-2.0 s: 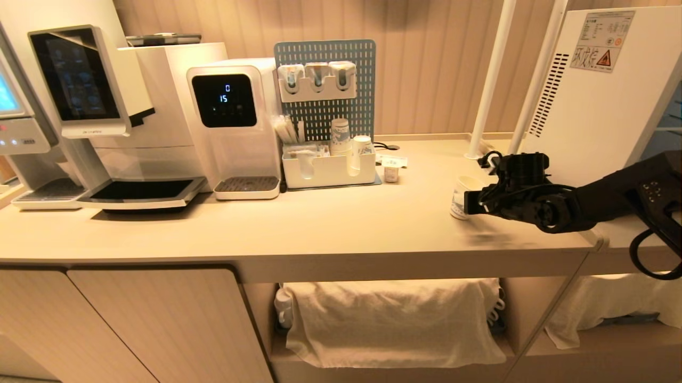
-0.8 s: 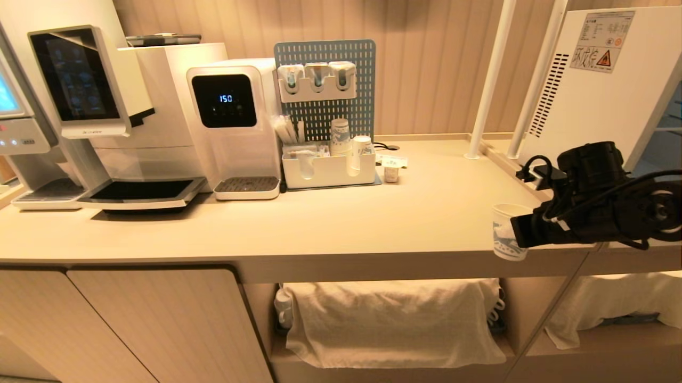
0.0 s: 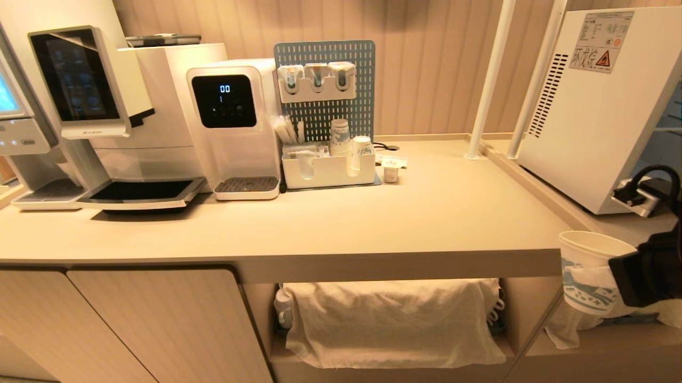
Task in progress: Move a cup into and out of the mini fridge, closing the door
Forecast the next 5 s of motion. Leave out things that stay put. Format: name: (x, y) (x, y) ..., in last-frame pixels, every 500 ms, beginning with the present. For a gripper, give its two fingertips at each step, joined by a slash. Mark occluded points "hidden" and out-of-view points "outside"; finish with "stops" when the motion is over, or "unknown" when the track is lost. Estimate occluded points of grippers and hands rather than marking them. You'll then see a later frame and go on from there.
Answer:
white paper cup with blue pattern: (596, 273) (653, 331) (675, 369) hidden hidden hidden hidden hidden hidden hidden hidden
robot's right gripper: (578, 280)/(606, 271) (639, 342)/(672, 329) outside outside outside outside stops

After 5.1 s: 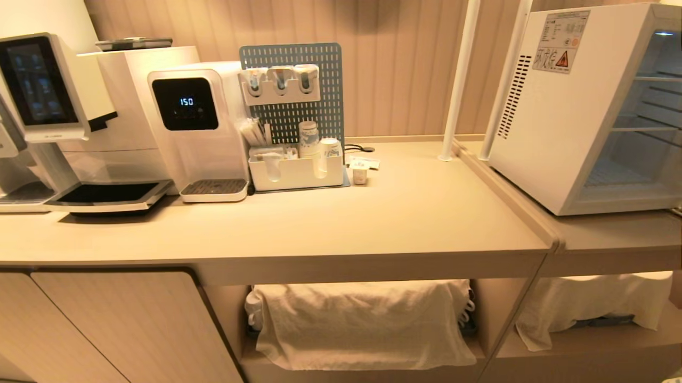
white paper cup with blue pattern: hidden hidden hidden hidden hidden hidden hidden hidden (531, 199) (500, 180) (485, 160)
white mini fridge door with glass panel: hidden hidden (680, 147) (675, 129) (659, 123) stops
robot's right gripper: outside outside outside outside outside outside outside (675, 191)/outside (528, 204)/(550, 206) (483, 181)/(501, 182) (476, 167)/(493, 165)

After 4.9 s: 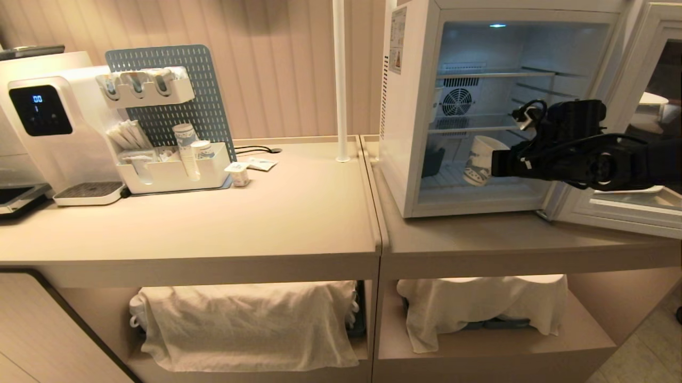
white paper cup with blue pattern: (485, 161) (485, 158) (481, 157) (477, 160) (472, 162) (470, 164) stops
robot's right gripper: (475, 166)/(492, 165) (477, 163)/(493, 160) (472, 165)/(488, 161) (464, 169)/(480, 166) (459, 171)/(483, 166) (459, 165)/(489, 159) (478, 173)/(499, 169) (533, 187)/(534, 186) (648, 251)/(650, 251) outside outside

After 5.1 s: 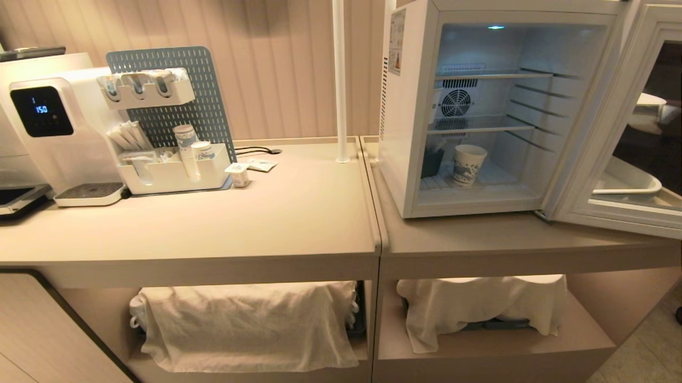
white paper cup with blue pattern: (468, 166) (468, 166) (468, 166) (468, 166) (465, 167) (427, 168) (392, 169) (380, 169) stops
white mini fridge door with glass panel: (654, 122) (654, 122) (654, 122) (655, 122) (654, 124) (625, 125) (597, 126) (587, 127) stops

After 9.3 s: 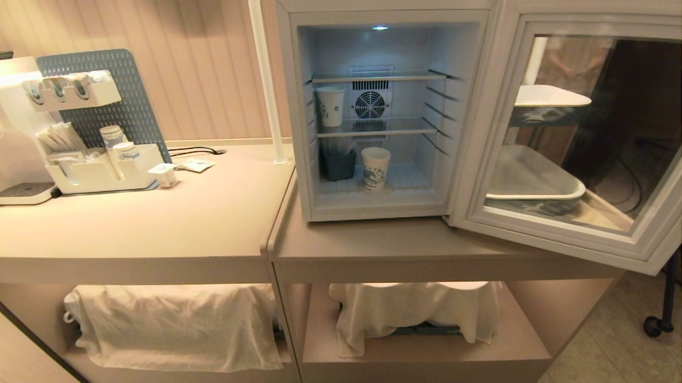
white mini fridge door with glass panel: (584, 129) (582, 132) (579, 134) (579, 138) (579, 142) (576, 148) stops

